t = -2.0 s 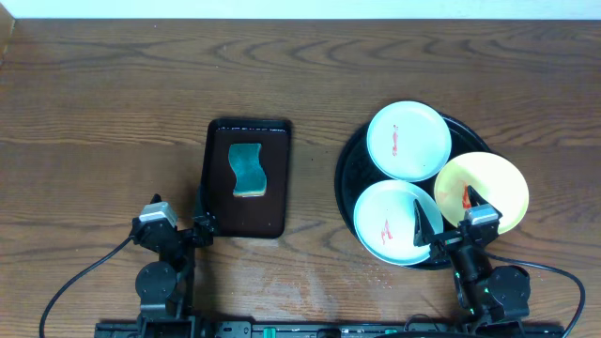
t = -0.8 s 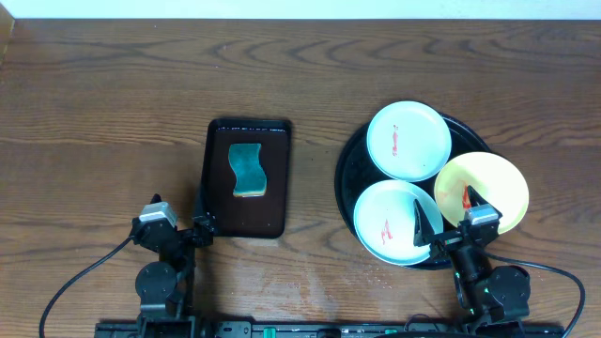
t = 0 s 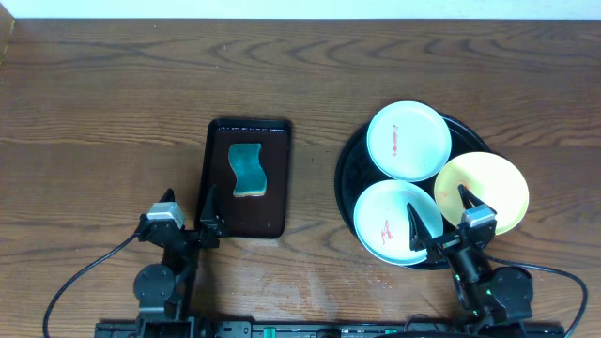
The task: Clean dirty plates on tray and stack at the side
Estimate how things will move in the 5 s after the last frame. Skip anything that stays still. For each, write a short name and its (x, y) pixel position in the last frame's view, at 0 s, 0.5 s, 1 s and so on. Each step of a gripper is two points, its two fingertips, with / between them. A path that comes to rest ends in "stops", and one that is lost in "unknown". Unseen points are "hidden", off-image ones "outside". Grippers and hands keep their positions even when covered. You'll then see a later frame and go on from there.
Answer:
green and yellow sponge: (247, 170) (247, 170) (247, 170) (247, 170) (250, 172) (251, 172) (251, 174) (251, 176) (251, 168) (256, 152) (291, 152)
light blue plate: (398, 223) (398, 223) (398, 223) (398, 223) (398, 223) (398, 223) (398, 223) (398, 223) (395, 222) (389, 218) (392, 207)
light blue plate: (408, 141) (408, 141) (408, 141) (408, 141) (408, 141) (408, 141) (408, 141) (408, 141) (408, 141) (410, 139) (420, 131)
robot's left gripper: (171, 191)/(210, 188) (176, 160)/(218, 155) (210, 180)/(244, 169) (236, 184)/(253, 181) (240, 183)/(257, 180) (237, 159)/(251, 156) (228, 172)/(247, 169) (248, 180)/(252, 179) (246, 182)/(249, 181) (256, 155)/(258, 155) (288, 157)/(291, 157)
robot's right gripper: (410, 203)/(457, 187) (413, 178)/(463, 161) (395, 164)/(439, 153) (394, 166)/(432, 155) (394, 167)/(432, 157) (394, 168)/(431, 158) (405, 176)/(439, 176) (423, 213)/(456, 220) (417, 236)/(442, 241) (428, 224)/(429, 224) (433, 215)/(433, 215)

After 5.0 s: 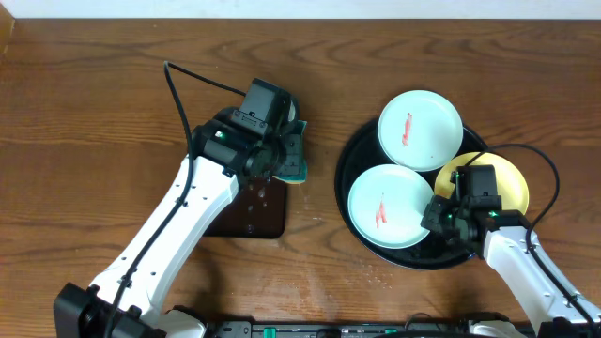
green and yellow sponge: (291, 152) (324, 163) (370, 195) (376, 193) (371, 182) (393, 196) (376, 195) (379, 186) (388, 203) (373, 197) (329, 166)
light blue plate: (392, 207) (388, 204) (383, 202) (381, 199) stops
robot's left gripper: (288, 157)/(291, 157) (323, 166)/(326, 166) (376, 192)/(379, 193) (354, 200)/(357, 200) (364, 182)/(366, 182) (397, 203)/(399, 203) (369, 201)/(372, 202) (361, 186)/(363, 187) (397, 217)/(399, 218) (353, 191)/(356, 191) (329, 165)/(331, 165)
robot's right gripper: (433, 215)/(433, 215) (423, 211)/(429, 212) (421, 208)/(421, 208) (419, 209)/(419, 209) stops

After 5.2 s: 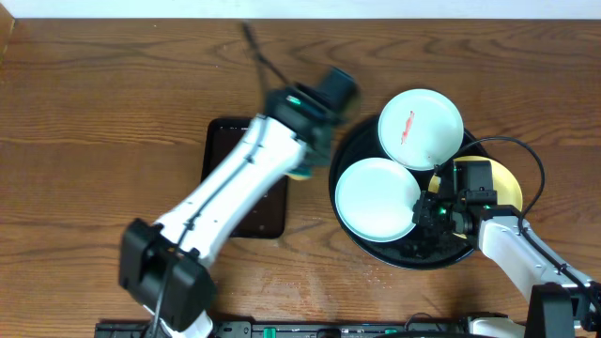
green and yellow sponge: (305, 152) (270, 176) (249, 190) stops
light blue plate: (377, 199) (398, 187) (410, 173) (395, 161) (387, 162) (385, 164) (386, 164) (386, 164) (381, 168) (375, 172) (370, 177)
robot's left gripper: (292, 151)/(294, 152) (237, 172)/(249, 171) (230, 157)/(253, 154) (214, 159)/(255, 153) stops
robot's right gripper: (416, 208)/(416, 208) (431, 198)/(431, 198) (454, 172)/(454, 172) (430, 153)/(430, 153) (419, 158)/(419, 158) (421, 157)/(421, 157) (421, 157)/(421, 157) (421, 157)/(421, 157) (421, 157)/(421, 157) (421, 157)/(421, 157) (411, 168)/(411, 168)

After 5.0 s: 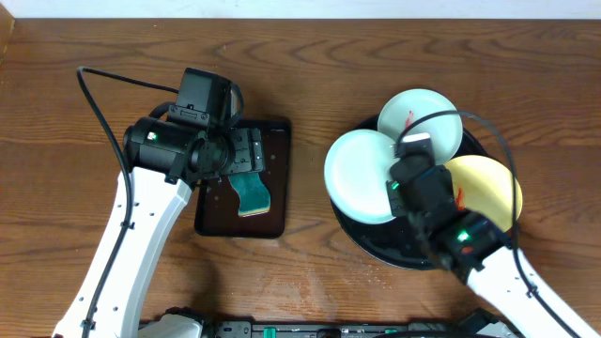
light blue plate: (370, 177) (471, 146) (563, 160) (556, 178) stops
light blue plate: (420, 130) (420, 130) (420, 130) (420, 130) (420, 130) (415, 128) (408, 126) stops
yellow plate: (475, 197) (475, 197) (475, 197) (475, 197) (475, 197) (473, 196) (442, 199) (399, 207) stops
robot's left gripper: (214, 159)/(256, 153) (214, 159)/(256, 153) (214, 159)/(257, 153) (214, 159)/(257, 153) (214, 159)/(257, 153) (214, 159)/(257, 153) (214, 159)/(257, 153) (214, 159)/(257, 153) (214, 158)/(257, 152) (227, 190)/(254, 183) (250, 198)/(252, 198)
robot's right gripper: (411, 168)/(411, 168) (536, 150)/(536, 150) (592, 205)/(592, 205) (563, 166)/(574, 185) (518, 193)/(538, 208) (510, 213)/(510, 213) (487, 205)/(487, 205) (432, 213)/(443, 217) (447, 171)/(463, 174) (445, 180)/(461, 183) (447, 180)/(460, 183)

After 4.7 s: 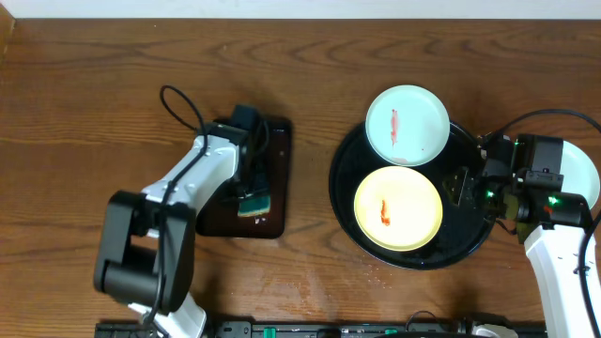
green and yellow sponge: (250, 190) (249, 192) (249, 192) (245, 197) (245, 197) (245, 197) (245, 197) (245, 197) (245, 197) (297, 168) (367, 180)
robot's left gripper: (236, 200)/(256, 195) (237, 195)/(259, 190) (237, 178)/(245, 177) (227, 179)/(249, 175) (242, 195)/(244, 195) (247, 167)/(248, 166) (233, 185)/(253, 180) (237, 198)/(250, 194) (241, 199)/(243, 199) (287, 156)/(290, 156) (372, 174)/(374, 174)
robot's right gripper: (446, 180)/(461, 183) (447, 181)/(459, 183) (447, 181)/(459, 183) (447, 181)/(459, 184) (451, 184)/(466, 187) (450, 184)/(458, 186) (438, 194)/(454, 198) (438, 195)/(453, 198) (439, 195)/(453, 199) (438, 192)/(454, 197) (432, 207)/(432, 207)

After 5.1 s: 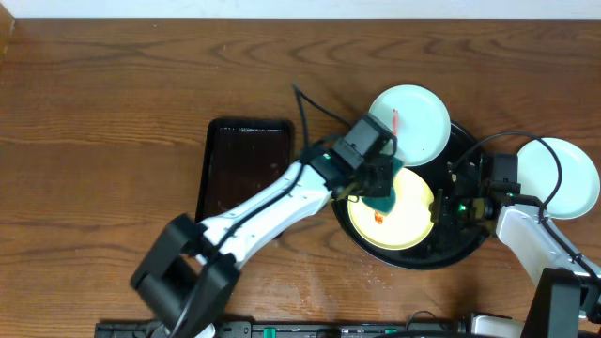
green and yellow sponge: (381, 185) (383, 187) (386, 189) (383, 189) (374, 188) (364, 186) (388, 198) (395, 214) (348, 204) (289, 188) (242, 176)
light blue plate: (408, 126) (414, 127) (420, 127) (424, 128) stops
robot's left gripper: (382, 180)/(384, 180) (384, 202)/(386, 202) (351, 187)/(353, 187) (398, 189)/(401, 189) (397, 216)/(399, 217) (351, 187)/(353, 187) (389, 189)/(391, 189) (400, 216)/(402, 217) (355, 179)/(357, 180) (282, 140)/(285, 140) (240, 175)/(245, 174)

